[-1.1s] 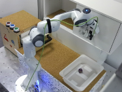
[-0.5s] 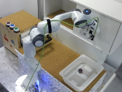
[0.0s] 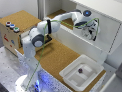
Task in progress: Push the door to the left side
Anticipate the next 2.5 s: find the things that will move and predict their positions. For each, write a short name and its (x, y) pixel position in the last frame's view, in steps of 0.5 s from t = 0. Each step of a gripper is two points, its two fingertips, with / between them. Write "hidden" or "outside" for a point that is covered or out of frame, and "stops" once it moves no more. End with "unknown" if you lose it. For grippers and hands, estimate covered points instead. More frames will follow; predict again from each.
white sliding cabinet door: (95, 28) (92, 27) (86, 24) (79, 20) (71, 17) (64, 13)
gripper: (93, 32)/(90, 30) (90, 30)/(88, 30) (84, 27)/(82, 27) (76, 23)/(74, 23) (68, 19)/(66, 19) (62, 16)/(60, 16)

